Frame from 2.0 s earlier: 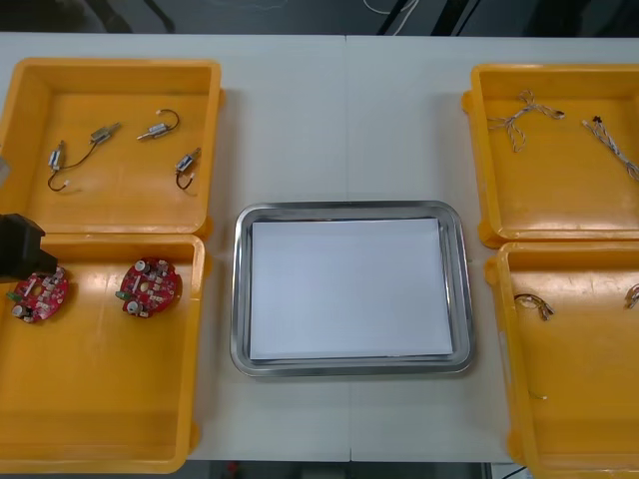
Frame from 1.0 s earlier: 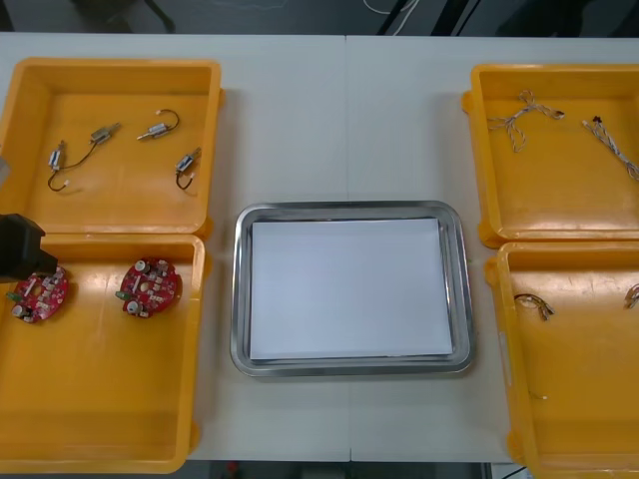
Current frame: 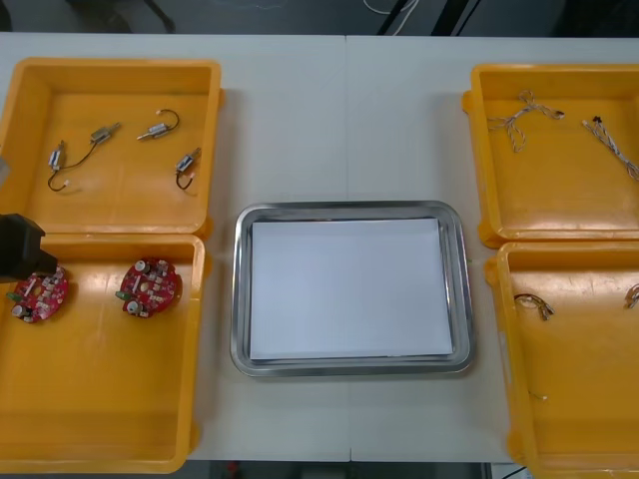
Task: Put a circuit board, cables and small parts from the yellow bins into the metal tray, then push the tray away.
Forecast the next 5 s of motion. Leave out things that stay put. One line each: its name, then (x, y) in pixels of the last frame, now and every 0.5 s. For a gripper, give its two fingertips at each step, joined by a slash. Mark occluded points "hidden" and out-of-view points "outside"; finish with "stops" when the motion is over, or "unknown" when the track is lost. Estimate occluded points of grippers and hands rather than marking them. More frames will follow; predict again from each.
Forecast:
left gripper: (55, 270)/(57, 261) (55, 270)/(57, 261) (55, 270)/(57, 261) (55, 270)/(57, 261) (55, 270)/(57, 261) (55, 271)/(57, 262) (54, 273)/(56, 264) (49, 278)/(51, 269) (38, 284)/(35, 271) (23, 286)/(8, 266) (26, 281)/(8, 259)

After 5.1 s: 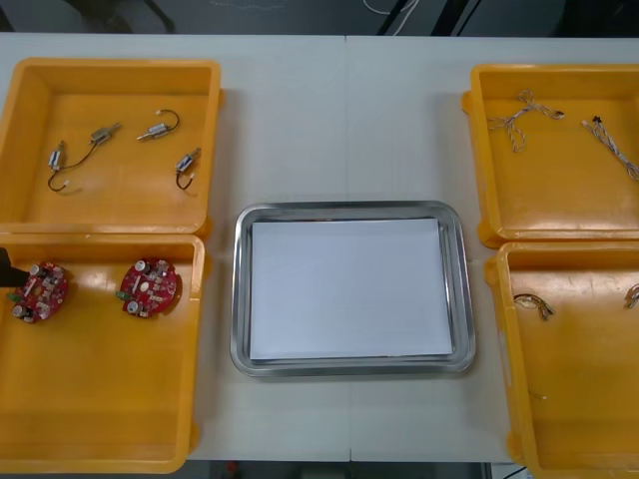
round red circuit board: (41, 292) (41, 292) (41, 292) (41, 292) (41, 292) (41, 292) (41, 292) (41, 292) (41, 294) (40, 303) (41, 305)
left gripper: (27, 279)/(8, 257) (35, 290)/(17, 271) (40, 298)/(23, 280) (41, 305)/(25, 285) (43, 308)/(27, 288) (44, 312)/(28, 292) (46, 312)/(30, 292) (48, 312)/(32, 293) (46, 312)/(34, 297) (41, 314)/(37, 302) (36, 313)/(33, 301)

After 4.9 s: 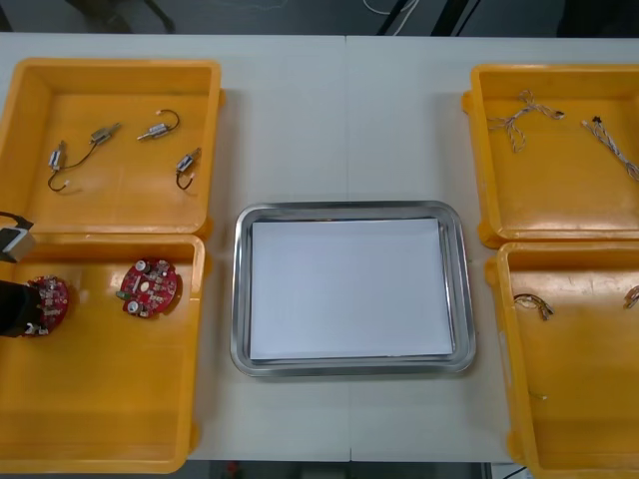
multicolored wire harness: (635, 301) (635, 315) (629, 333) (617, 344) (604, 351) (593, 354) stops
left gripper: (41, 316)/(38, 304) (17, 301)/(14, 286) (10, 288)/(6, 270) (17, 290)/(7, 269) (22, 289)/(6, 265) (24, 287)/(7, 265) (35, 299)/(18, 279) (38, 308)/(21, 290) (50, 315)/(33, 296) (53, 323)/(35, 304) (52, 327)/(35, 309)
right gripper: outside outside outside outside (629, 394)/(635, 380) (619, 389)/(635, 374) (628, 376)/(637, 361) outside outside (633, 338)/(637, 323) (614, 326)/(634, 311)

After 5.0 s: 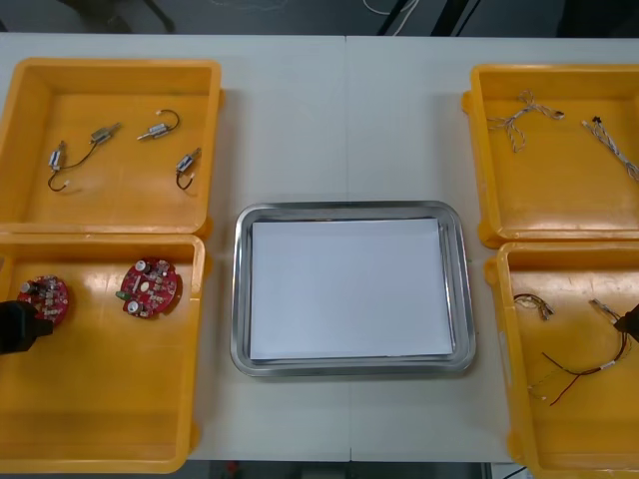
round red circuit board: (41, 305) (41, 305) (40, 304) (42, 305) (49, 307) (75, 311) (97, 337) (93, 343) (99, 344) stops
multicolored wire harness: (593, 354) (593, 354) (593, 354) (593, 354) (593, 354) (597, 355) (606, 355) (628, 358) (637, 359) (616, 341) (596, 323)
left gripper: (52, 327)/(35, 309) (57, 326)/(41, 311) (48, 328)/(43, 315) (49, 330)/(43, 316) (55, 334)/(49, 318) (81, 338)/(75, 322) (103, 362)/(98, 347) (99, 366)/(95, 352) (110, 371)/(99, 351) (102, 365)/(92, 344) (93, 358)/(84, 337)
right gripper: (614, 326)/(634, 311) (602, 334)/(622, 318) (595, 343)/(614, 326) (586, 348)/(605, 333) (588, 352)/(603, 337) (604, 362)/(607, 347) (623, 362)/(626, 348) outside outside outside outside

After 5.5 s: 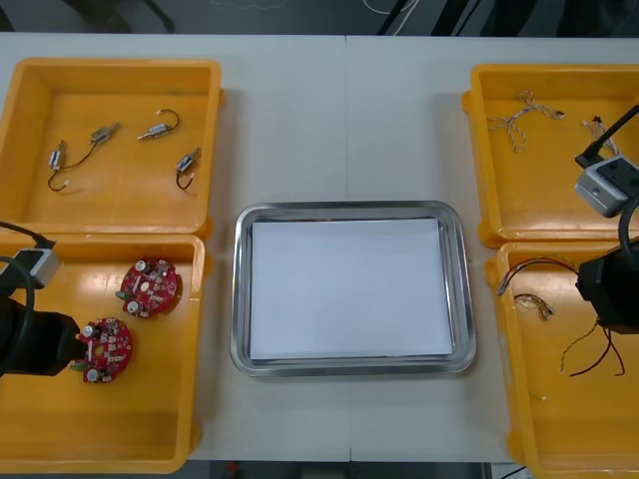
multicolored wire harness: (575, 305) (552, 296) (553, 295) (554, 295) stops
left gripper: (85, 351)/(77, 330) (82, 326)/(71, 305) (74, 326)/(57, 307) (73, 338)/(56, 312) (65, 343)/(49, 307) (64, 350)/(50, 310) (70, 368)/(58, 325) (76, 379)/(67, 335) (75, 389)/(69, 344) (83, 385)/(77, 341) (87, 388)/(82, 344)
right gripper: (578, 287)/(582, 276) (547, 284)/(551, 273) stops

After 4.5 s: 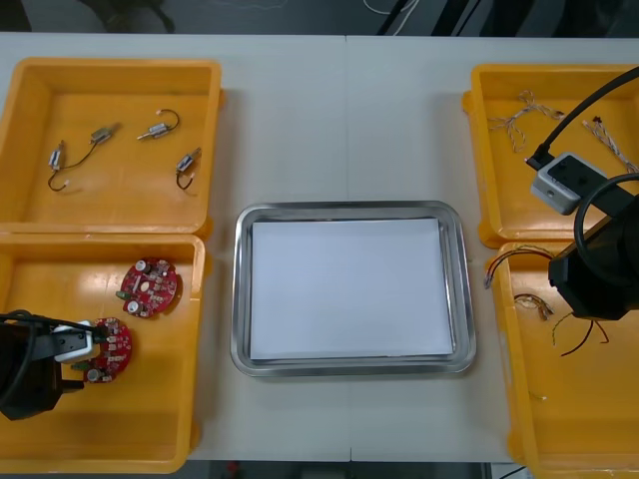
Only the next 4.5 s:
round red circuit board: (103, 350) (103, 350) (102, 351) (101, 353) (93, 340) (84, 326) (93, 318) (116, 294) (145, 272) (192, 257)
left gripper: (83, 385)/(77, 341) (87, 388)/(82, 344) (88, 376)/(84, 356) (87, 374)/(85, 361) (77, 360)/(76, 347) (69, 344)/(67, 331) (81, 338)/(75, 326) (104, 317)/(97, 305) (142, 295)/(133, 284) (201, 276)/(190, 268)

